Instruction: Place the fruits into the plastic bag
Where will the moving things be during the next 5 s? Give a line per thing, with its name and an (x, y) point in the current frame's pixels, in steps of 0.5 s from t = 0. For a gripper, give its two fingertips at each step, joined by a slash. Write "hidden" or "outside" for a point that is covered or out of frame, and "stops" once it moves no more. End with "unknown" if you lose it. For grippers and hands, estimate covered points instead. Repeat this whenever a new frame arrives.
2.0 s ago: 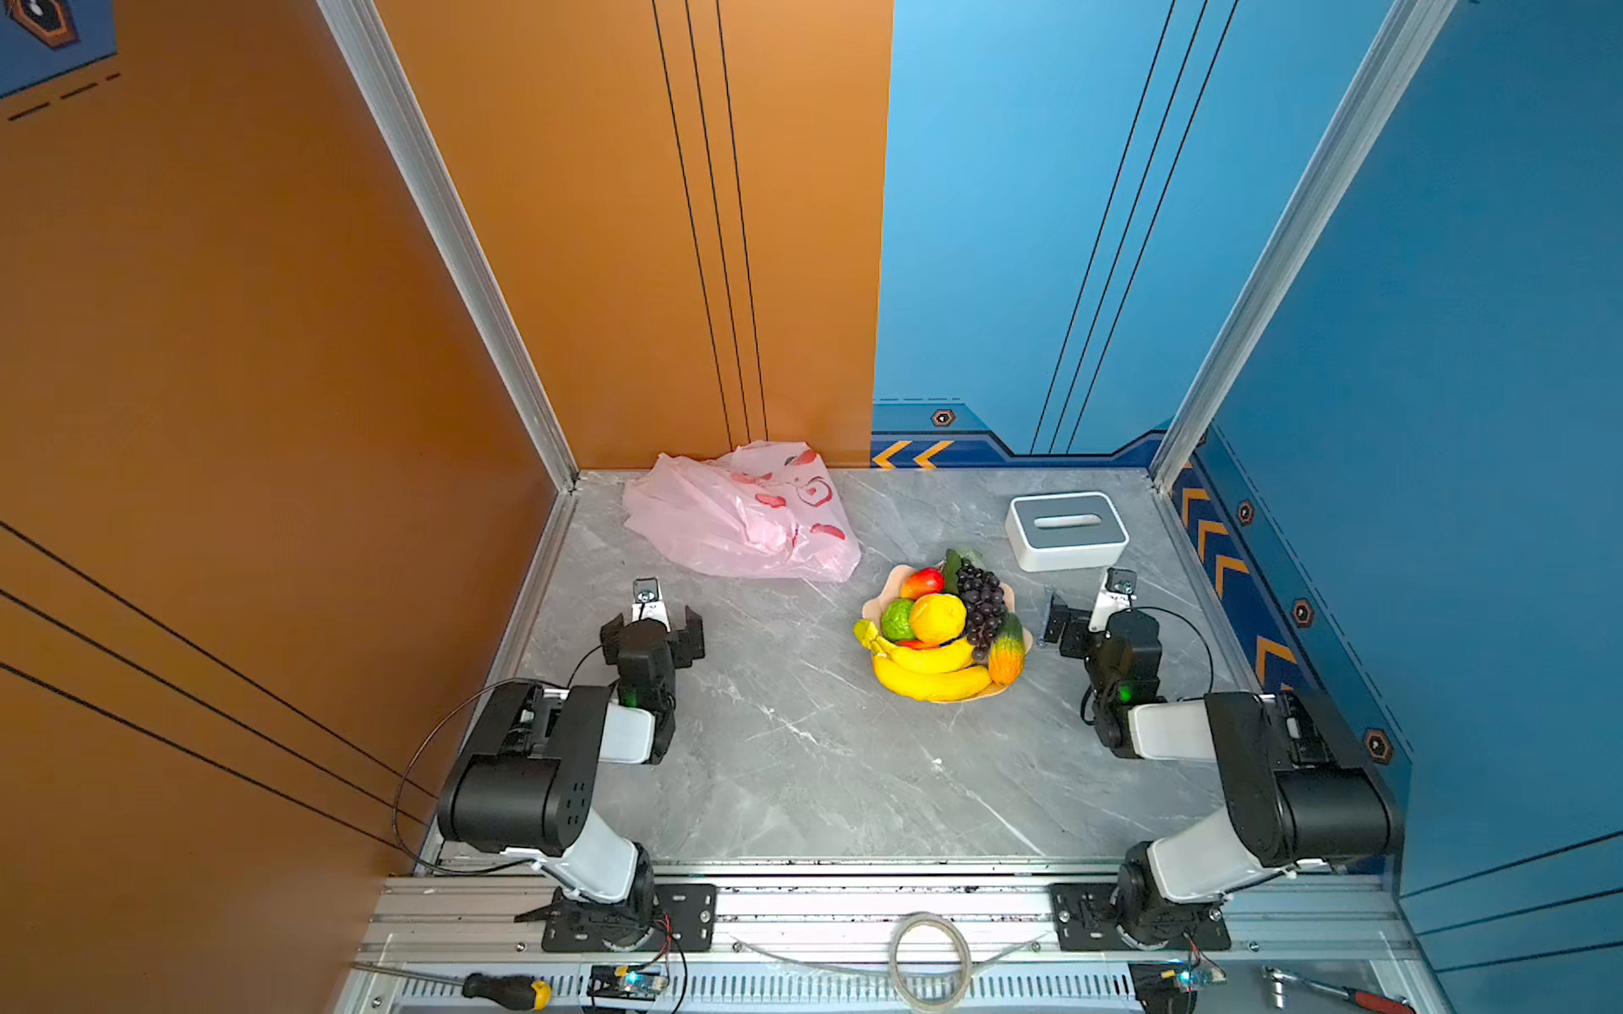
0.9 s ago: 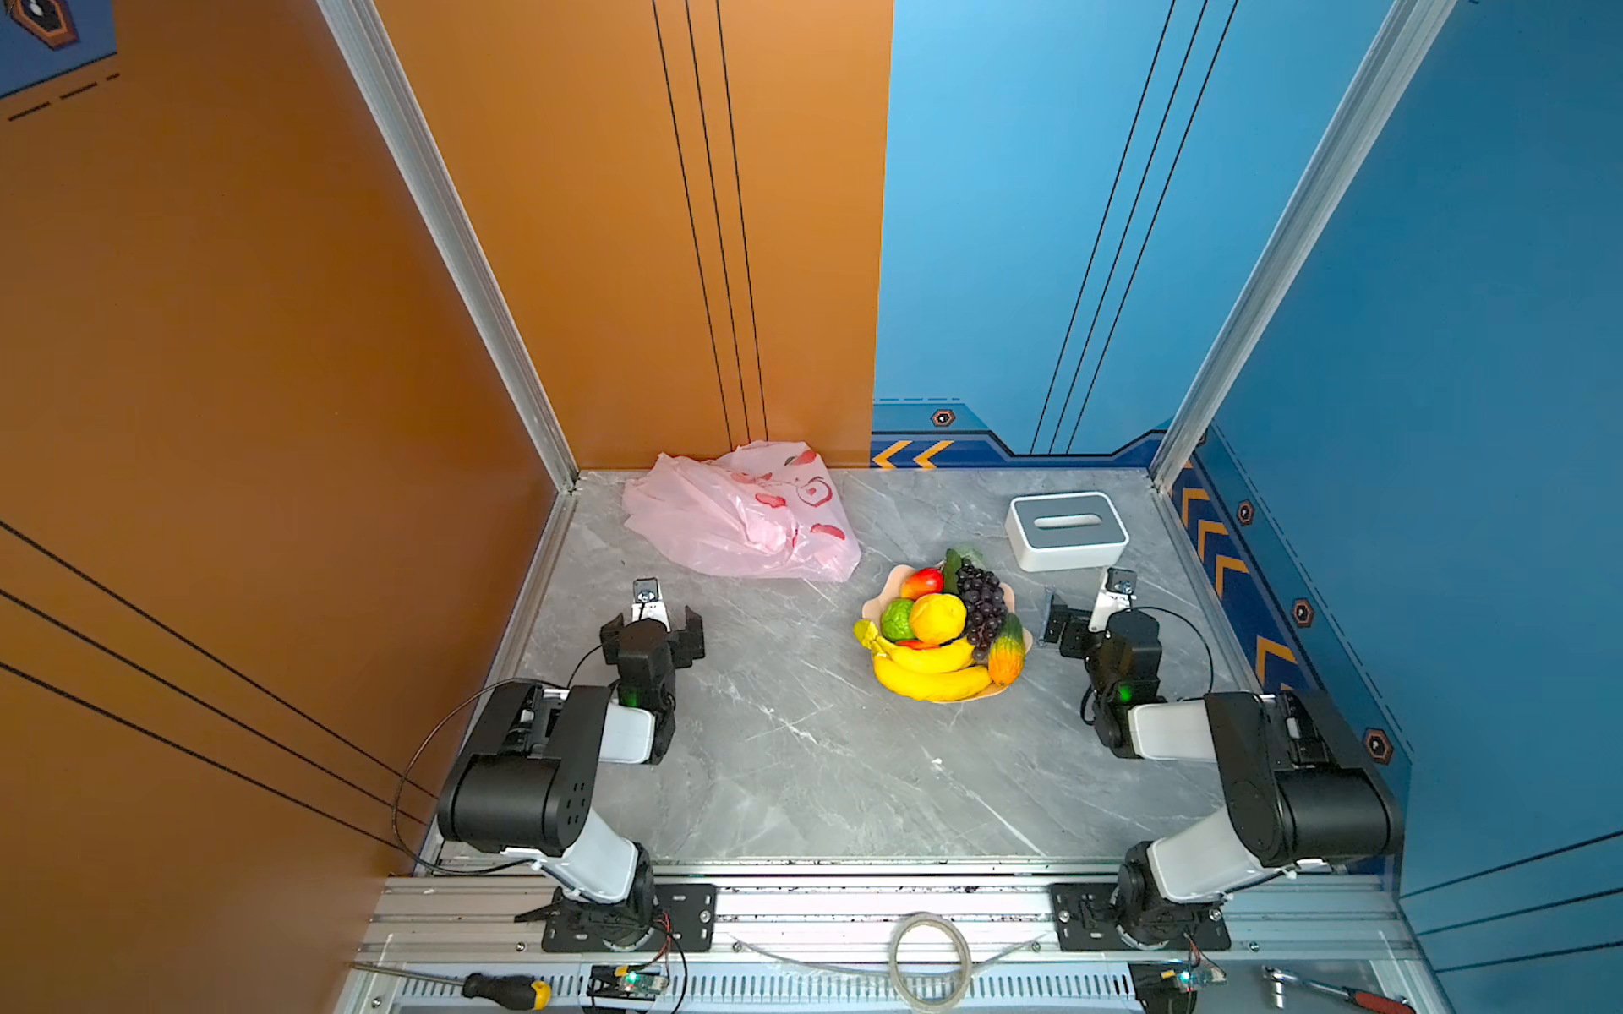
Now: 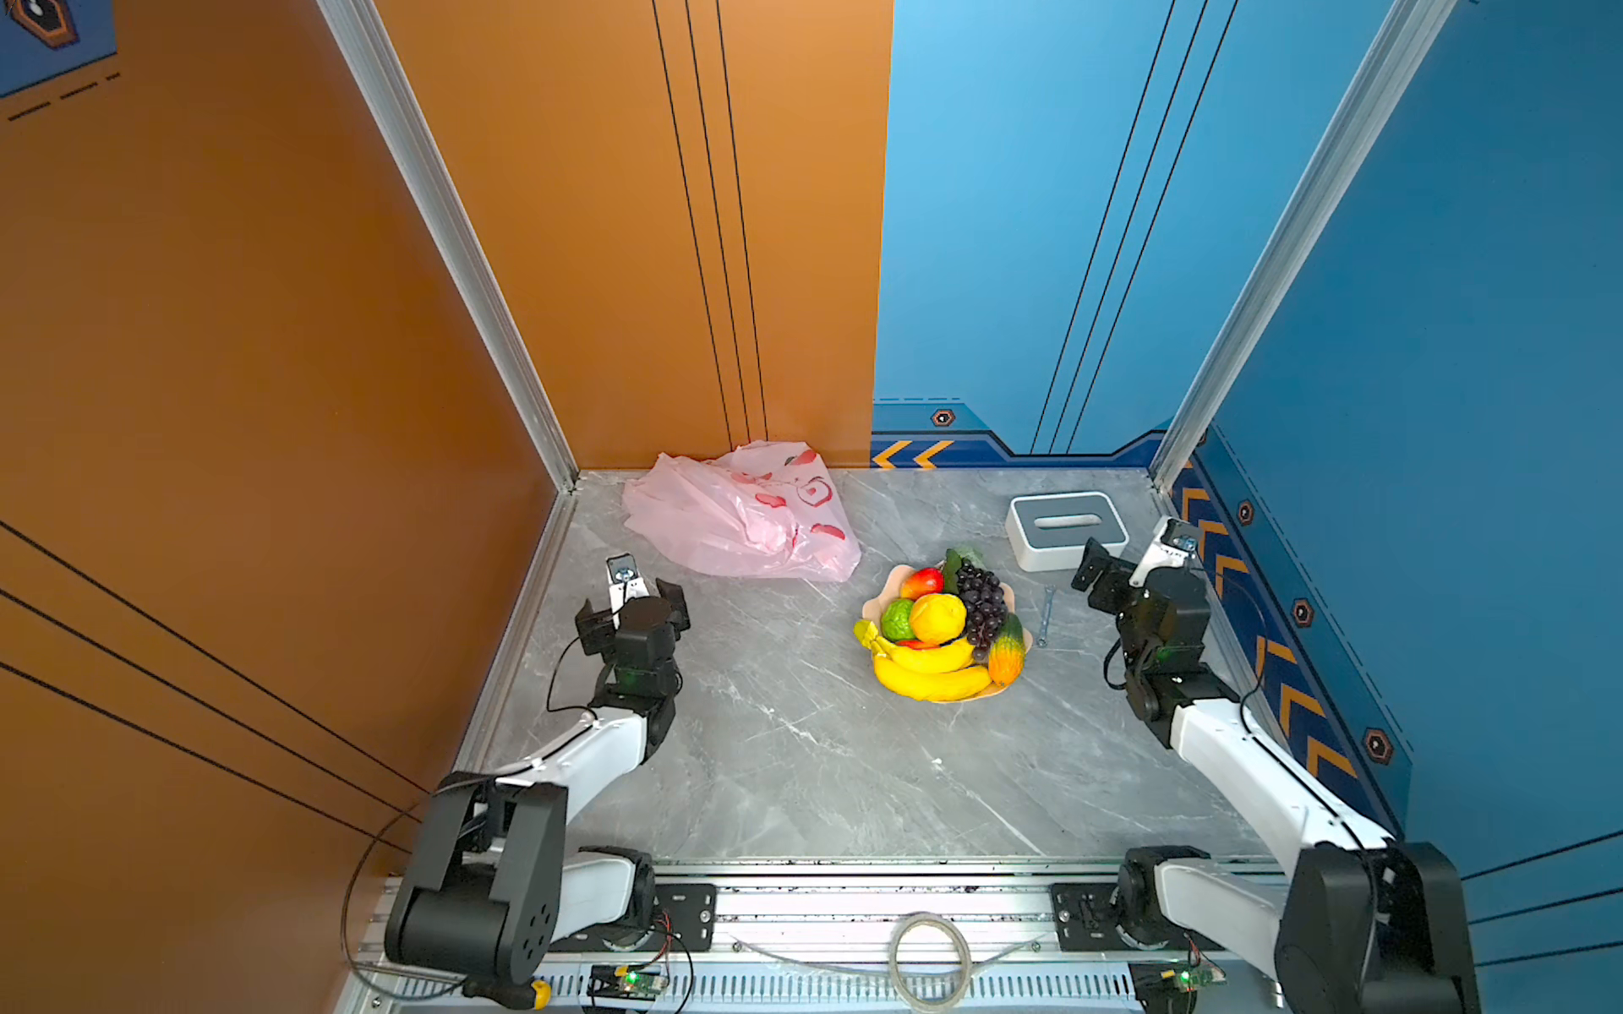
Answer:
pink plastic bag: (746, 515) (746, 515) (746, 515) (746, 515) (756, 517) (761, 545) (767, 586) (775, 620) (784, 628) (787, 633) (768, 629)
robot's left gripper: (592, 602)/(658, 583) (611, 551)/(677, 526) (663, 546)/(710, 509) (681, 520)/(715, 478) (707, 499)/(708, 498) (718, 492)/(719, 491) (756, 540)/(758, 540) (785, 574)/(786, 574) (802, 591)/(803, 592) (795, 598)/(796, 598) (738, 581)/(768, 583)
robot's right gripper: (1092, 544)/(1158, 565) (1027, 550)/(1084, 567) (965, 599)/(1021, 606) (958, 609)/(1015, 613) (957, 613)/(1014, 617) (958, 611)/(1016, 618) (926, 596)/(982, 599) (880, 544)/(926, 561) (854, 475)/(881, 507) (856, 465)/(860, 471) (843, 447)/(844, 448)

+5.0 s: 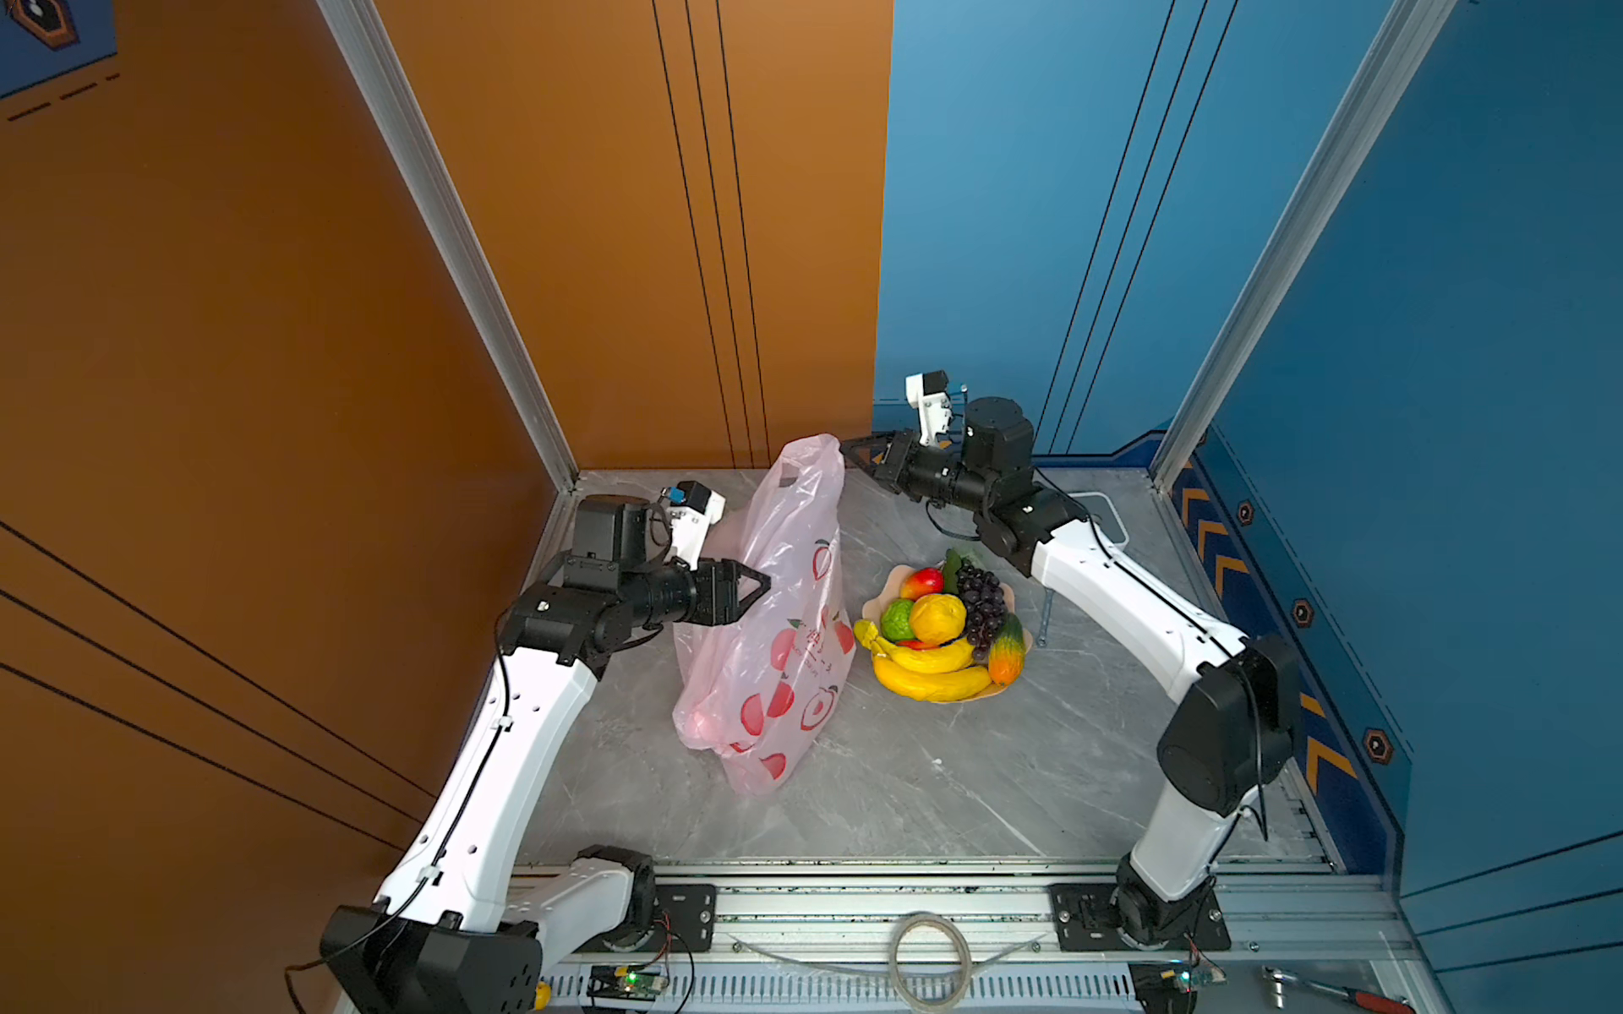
pink plastic bag: (768, 629) (746, 649) (728, 664) (730, 666) (738, 670) (738, 663) (736, 657) (753, 664) stops
robot's left gripper: (738, 581)/(768, 583) (671, 554)/(729, 546) (666, 541)/(723, 523) (660, 560)/(716, 548) (712, 566)/(714, 566) (719, 499)/(721, 499) (769, 516)/(770, 517) (772, 534)/(773, 534) (783, 543)/(784, 544) (782, 549)/(783, 550) (730, 534)/(768, 537)
robot's right gripper: (843, 447)/(844, 448) (838, 374)/(853, 375) (804, 522)/(859, 526) (809, 558)/(864, 561) (820, 589)/(875, 591) (829, 584)/(885, 589) (847, 544)/(899, 559) (856, 496)/(877, 523) (829, 486)/(832, 506) (811, 492)/(811, 493) (824, 484)/(824, 485)

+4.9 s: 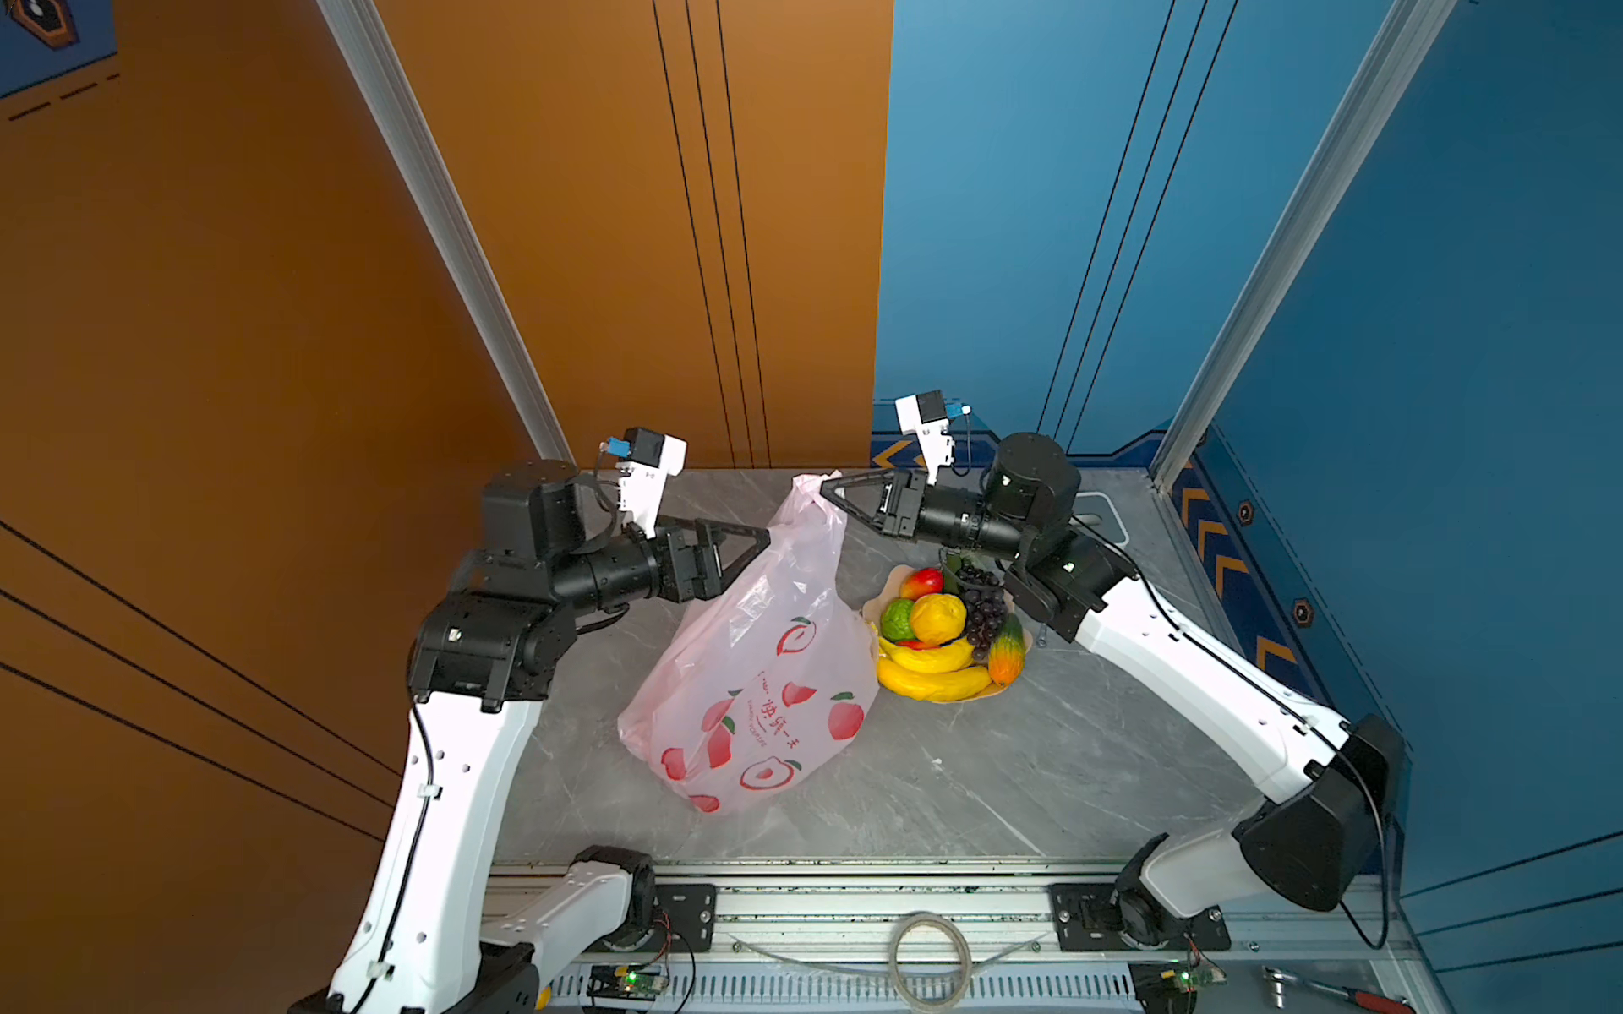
pink plastic bag: (756, 669) (751, 664) (748, 671) (756, 647) (789, 603) (806, 590) (806, 588) (804, 593) (806, 595) (794, 572) (721, 421)
robot's left gripper: (729, 534)/(770, 540) (775, 528)/(798, 506) (786, 537)/(816, 507) (800, 512)/(821, 487) (801, 490)/(803, 487) (796, 494)/(797, 493) (798, 499)/(799, 499) (786, 512)/(790, 506) (789, 544)/(794, 533) (740, 523)/(741, 522) (760, 479)/(761, 481)
robot's right gripper: (823, 489)/(824, 490) (807, 500)/(808, 500) (797, 513)/(797, 513) (785, 525)/(786, 524) (783, 526)/(797, 526) (863, 521)/(893, 519) (892, 607)/(954, 597) (898, 618)/(903, 617) (909, 588)/(911, 588) (878, 517)/(880, 517) (865, 415)/(868, 413)

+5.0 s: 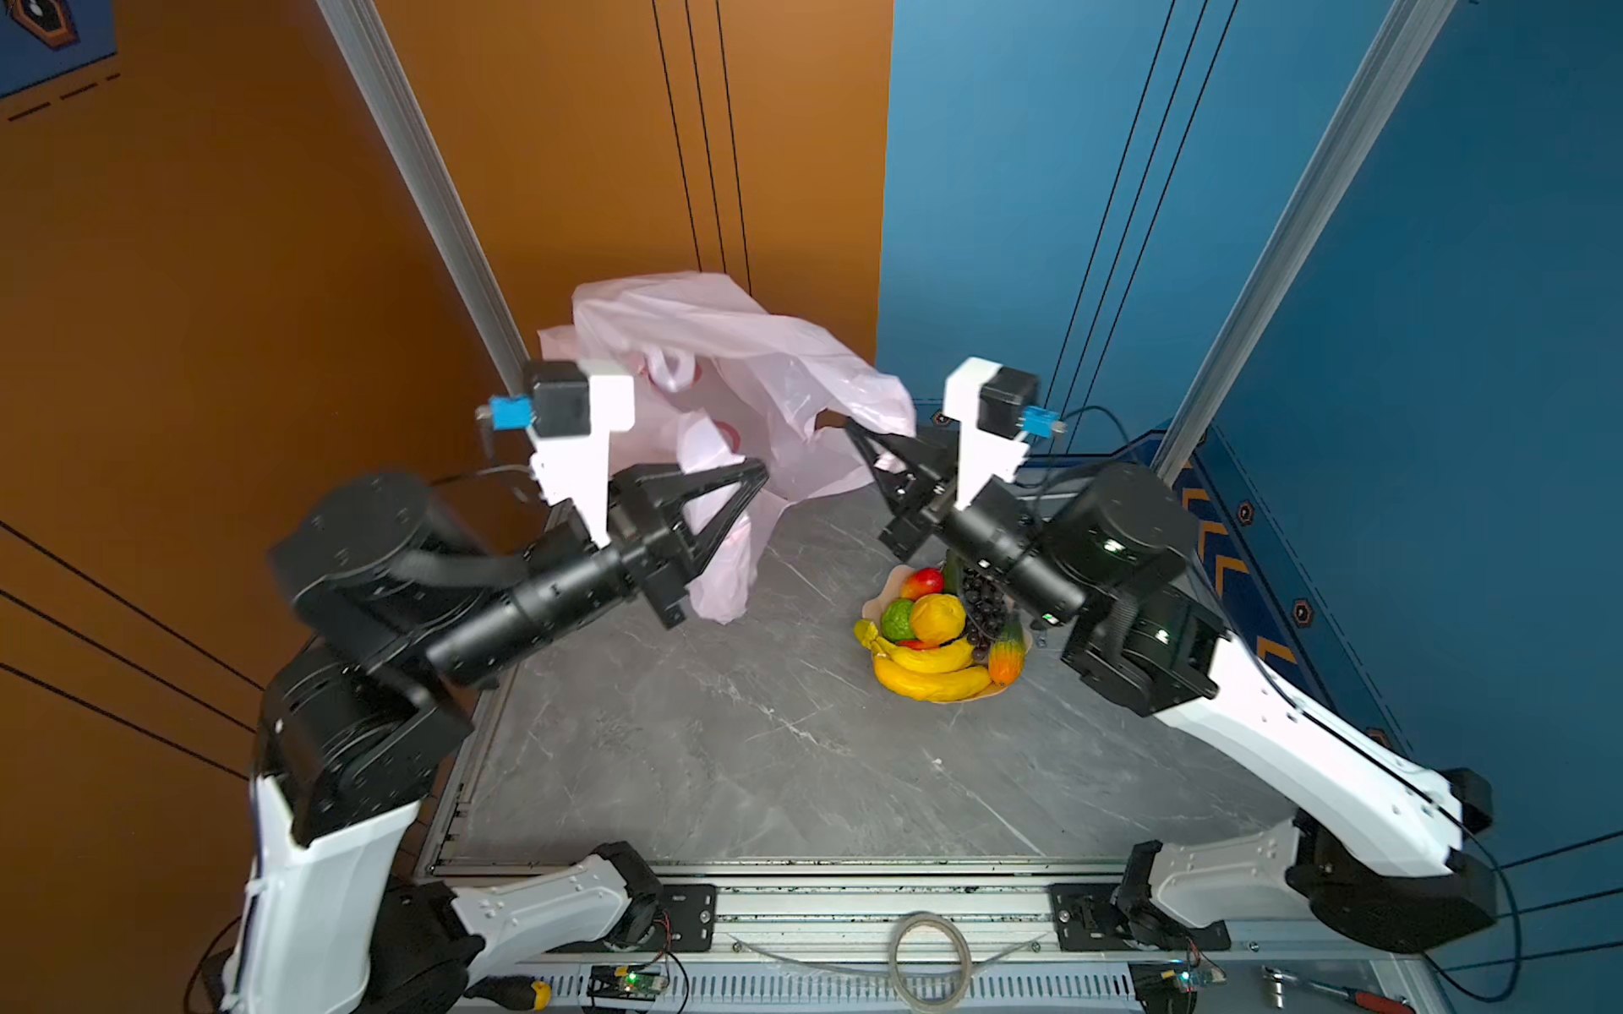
pink plastic bag: (720, 413) (735, 530) (756, 594) (696, 452) (723, 570) (749, 586) (769, 592) (779, 581) stops
robot's left gripper: (769, 465)/(770, 466) (700, 659)/(701, 659) (696, 602)/(697, 602) (716, 443)/(718, 443) (718, 671)/(720, 671) (713, 616)/(715, 616) (715, 609)/(717, 609) (754, 638)/(755, 638) (774, 623)/(775, 623) stops
robot's right gripper: (846, 420)/(848, 418) (873, 592)/(875, 591) (843, 541)/(845, 540) (782, 447)/(785, 445) (834, 633)/(836, 632) (840, 554)/(842, 553) (832, 532)/(833, 531) (874, 534)/(877, 534) (859, 540)/(912, 530) (912, 505)/(972, 501) (946, 522)/(1011, 518)

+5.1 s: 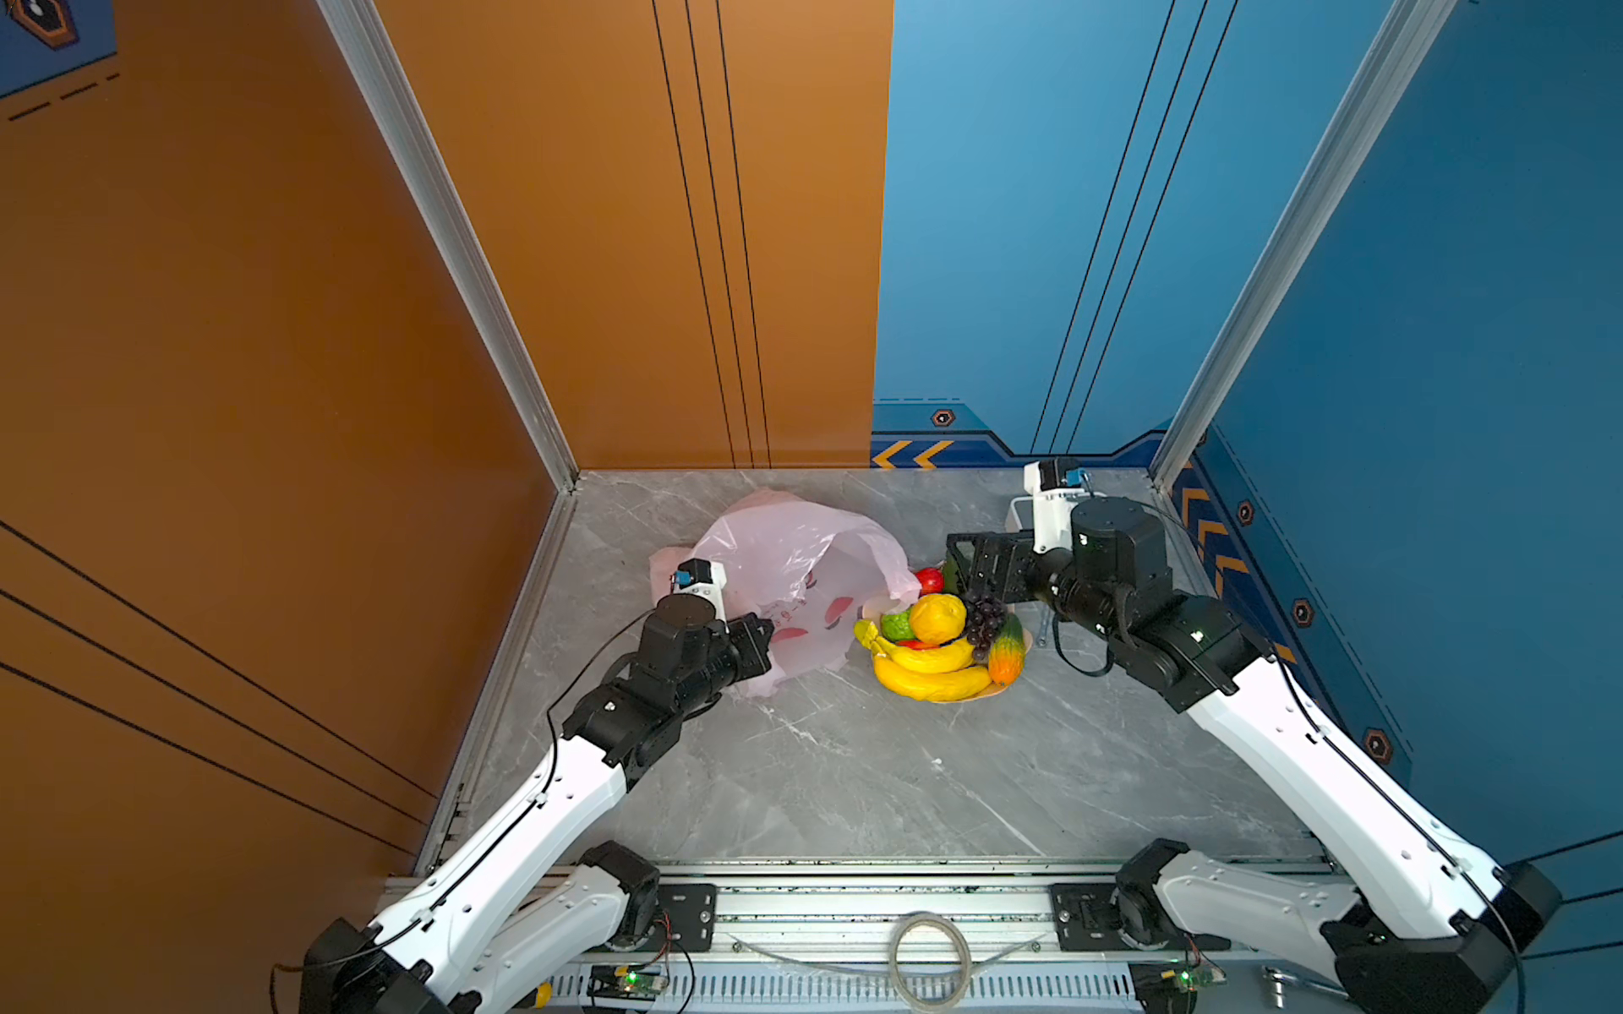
round yellow fruit: (938, 619) (938, 619) (938, 619) (938, 619) (938, 619) (938, 619) (938, 619) (938, 618) (946, 612) (965, 602) (970, 585)
robot's right gripper: (952, 539)/(1017, 536) (974, 642)/(1043, 639) (971, 652)/(1040, 652) (912, 622)/(975, 612) (906, 614)/(961, 598) (922, 610)/(971, 595) (920, 621)/(966, 603) (923, 626)/(965, 610) (925, 620)/(959, 607) (946, 601)/(981, 592) (971, 588)/(1005, 589)

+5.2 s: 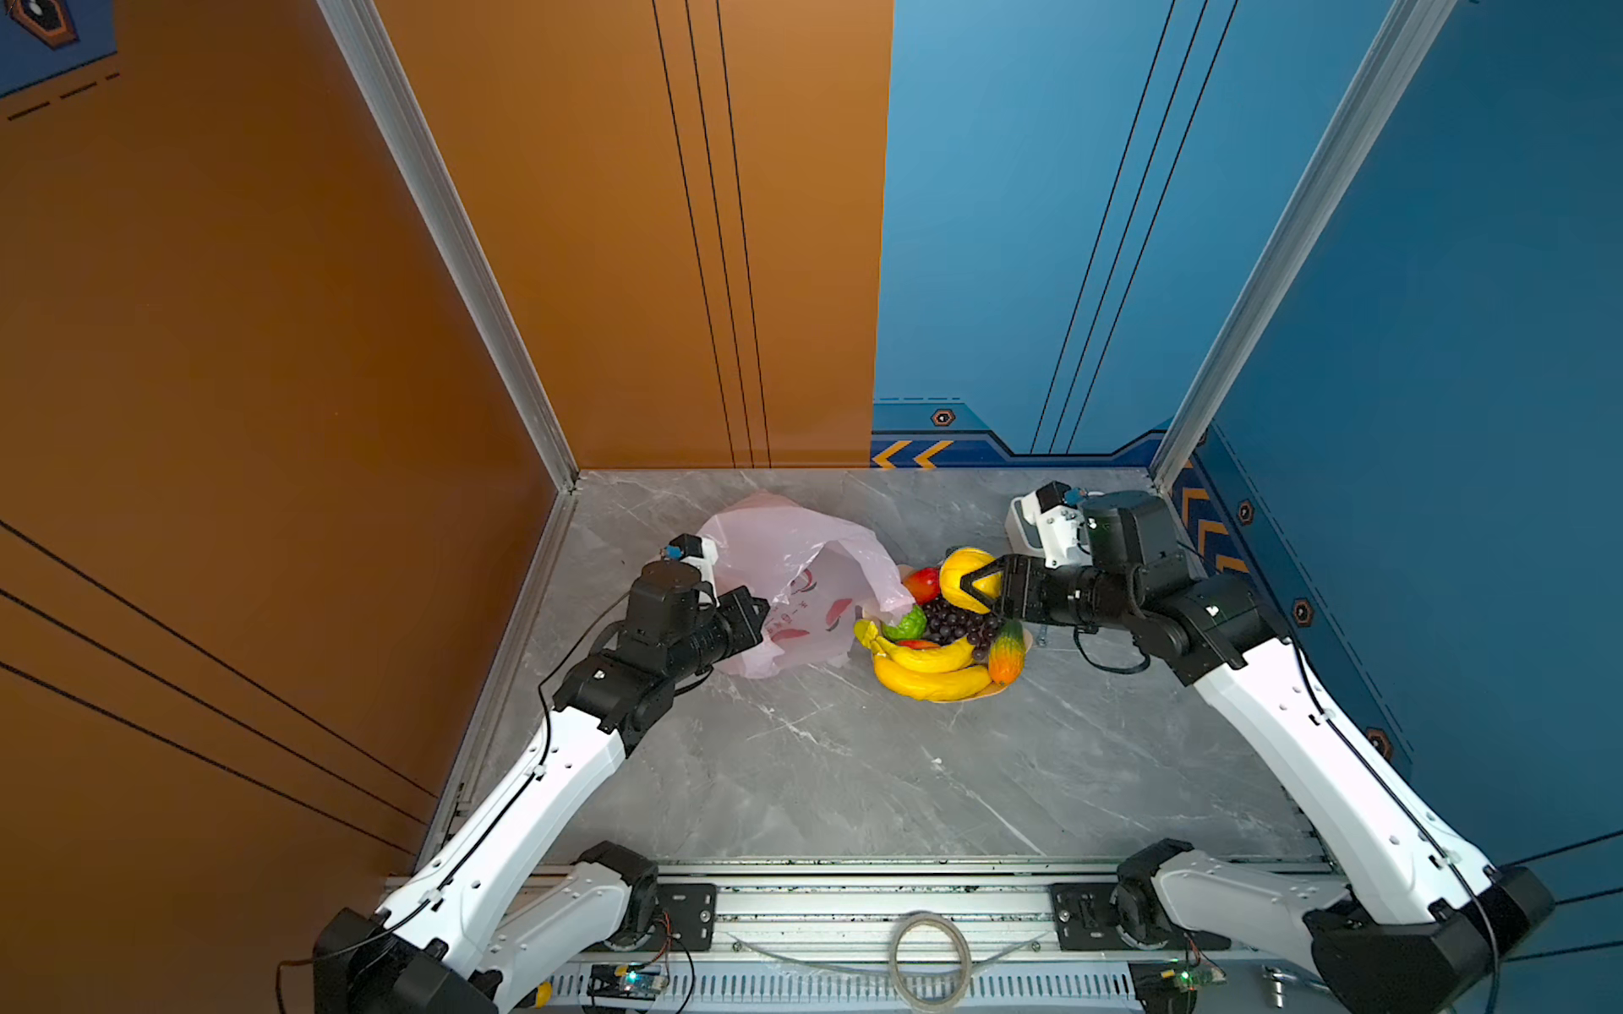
round yellow fruit: (969, 578) (928, 591) (856, 636) (814, 644) (802, 631) (795, 620) (793, 611) (793, 606) (791, 606) hidden hidden
robot's left gripper: (765, 605)/(767, 605) (770, 608)/(771, 607) (773, 609)/(775, 609) (775, 610)/(776, 609) (776, 612)/(777, 611) (775, 614)/(777, 614) (781, 613)/(782, 613) (792, 621)/(793, 620) (803, 624)/(804, 624) stops
robot's right gripper: (967, 584)/(997, 589) (927, 593)/(949, 602) (852, 644)/(878, 647) (812, 652)/(841, 647) (799, 637)/(828, 632) (789, 622)/(819, 617) (784, 610)/(812, 614) (777, 572)/(795, 589) (765, 581)/(778, 604) (758, 589)/(778, 614) (753, 597)/(782, 625)

